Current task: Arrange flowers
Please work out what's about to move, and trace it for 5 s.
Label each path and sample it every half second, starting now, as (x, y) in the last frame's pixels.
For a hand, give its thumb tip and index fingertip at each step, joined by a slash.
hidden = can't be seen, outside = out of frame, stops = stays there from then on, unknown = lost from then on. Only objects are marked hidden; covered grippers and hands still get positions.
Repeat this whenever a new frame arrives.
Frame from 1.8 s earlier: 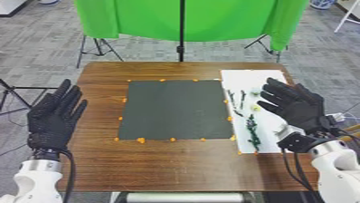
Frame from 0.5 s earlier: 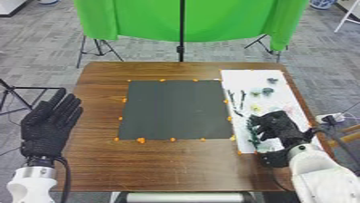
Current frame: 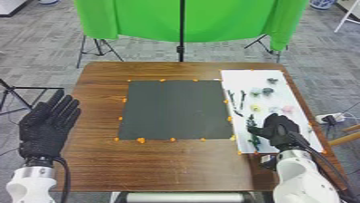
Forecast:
green leafy sprig: (253, 132) (253, 132) (253, 131) (245, 130) (205, 125) (166, 120) (142, 117) stops
left hand: (40, 104)/(61, 90) (41, 104)/(61, 91) (38, 106)/(58, 93) (34, 111)/(55, 99) (43, 125)/(63, 113) (52, 139)/(71, 128) (54, 138)/(73, 127) (45, 114)/(66, 102) (36, 91)/(58, 77) (28, 85)/(50, 71) (21, 90)/(44, 74)
right hand: (249, 129)/(266, 119) (245, 133)/(254, 120) (246, 132)/(250, 121) (243, 127)/(242, 122) (205, 121)/(203, 114) (166, 115)/(164, 107) (143, 112)/(142, 103) (145, 114)/(146, 104) (146, 116)/(149, 105) (179, 102)/(176, 89) (277, 103)/(263, 88)

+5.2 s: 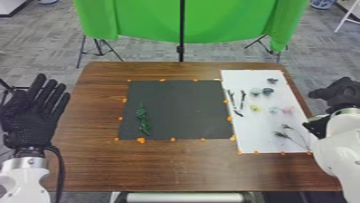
thin branched stem with buds: (294, 136) (294, 136) (271, 128) (233, 115) (194, 101) (175, 117) (170, 122) stops
left hand: (19, 91)/(42, 75) (22, 92)/(44, 76) (25, 94)/(46, 79) (26, 98)/(48, 83) (28, 102)/(49, 87) (42, 98)/(62, 86) (46, 97)/(66, 85) (42, 99)/(62, 86) (38, 101)/(60, 88) (38, 101)/(60, 89) (41, 103)/(61, 90)
right hand: (327, 111)/(309, 95) (305, 132)/(303, 122) (273, 131)/(278, 124) (236, 117)/(239, 110) (198, 103)/(201, 96) (176, 118)/(180, 111) (170, 122)/(174, 115) (179, 114)/(186, 106) (220, 93)/(233, 83) (232, 100)/(243, 89) (234, 100)/(237, 92)

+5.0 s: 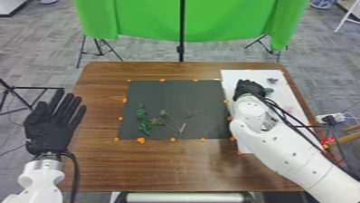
dark forked twig: hidden hidden (212, 105) (207, 112) (202, 118) (199, 122) stops
yellow flower: hidden hidden (255, 108) hidden hidden hidden hidden hidden hidden hidden (128, 121)
left hand: (41, 103)/(61, 90) (39, 104)/(58, 91) (38, 105)/(57, 93) (37, 105)/(56, 93) (36, 105)/(54, 92) (35, 105)/(53, 92) (34, 105)/(52, 92) (31, 111)/(48, 96) (25, 114)/(44, 100) (29, 108)/(47, 94) (31, 105)/(49, 90)
right hand: (234, 100)/(237, 92) (223, 103)/(227, 96) (213, 103)/(219, 96) (223, 101)/(231, 92) (233, 98)/(243, 88) (241, 101)/(250, 90) (246, 112)/(250, 103) (237, 104)/(239, 96) (177, 95)/(175, 88) (141, 108)/(137, 99) (120, 117)/(115, 104)

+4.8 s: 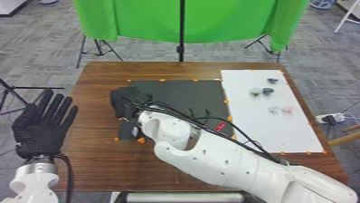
yellow flower: (124, 118) (134, 126) (134, 126) (134, 126) (132, 127) stops
left hand: (31, 105)/(49, 90) (31, 104)/(49, 90) (32, 104)/(51, 90) (39, 101)/(58, 87) (43, 100)/(62, 87) (44, 100)/(63, 87) (44, 101)/(62, 89) (35, 102)/(55, 90) (29, 103)/(48, 89) (32, 104)/(51, 90) (34, 104)/(54, 90)
right hand: (120, 116)/(114, 105) (120, 119)/(118, 103) (117, 108)/(122, 93) (134, 115)/(134, 102) (140, 118)/(138, 105) (138, 117)/(136, 105) (132, 111)/(137, 95) (197, 77)/(203, 61) (265, 104)/(272, 86) (274, 114)/(275, 101) (271, 112)/(271, 104)

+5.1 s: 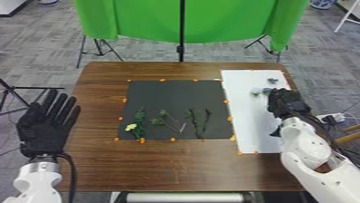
small light blue flower: hidden (201, 96) (151, 98) (146, 104) stops
pink flower: hidden (288, 109) (288, 109) (288, 109) (288, 109) hidden (288, 109) (288, 109) (261, 103) (210, 97) (158, 103)
left hand: (35, 104)/(54, 90) (43, 105)/(61, 91) (55, 102)/(73, 90) (62, 97)/(79, 85) (60, 98)/(78, 86) (49, 102)/(67, 90) (47, 101)/(66, 88) (48, 101)/(66, 88) (48, 103)/(67, 90) (50, 104)/(69, 92) (55, 104)/(74, 92)
right hand: (271, 111)/(270, 104) (204, 96)/(201, 89) (153, 98)/(149, 91) (148, 104)/(143, 95) (156, 100)/(152, 86) (213, 84)/(217, 67) (274, 101)/(280, 85) (288, 114)/(289, 105) (262, 106)/(260, 99) (212, 97)/(209, 91) (161, 102)/(156, 96)

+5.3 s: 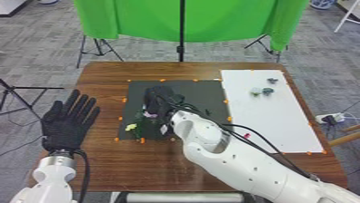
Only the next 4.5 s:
pale blue-green flower: (256, 91) (256, 91) (256, 91) (256, 91) (230, 96) (198, 101) (173, 106) (177, 109) (181, 113) (182, 113)
left hand: (58, 102)/(76, 90) (57, 102)/(75, 90) (50, 106)/(69, 94) (52, 107)/(69, 96) (54, 107)/(71, 96) (55, 107)/(72, 95) (56, 107)/(74, 95) (56, 107)/(73, 96) stops
right hand: (151, 112)/(146, 105) (154, 109)/(156, 94) (240, 86)/(240, 73) (255, 93)/(253, 81) (230, 99)/(226, 90) (200, 105)/(195, 97) (180, 107)/(174, 100) (204, 98)/(199, 87) (227, 89)/(224, 75) (255, 93)/(253, 81)

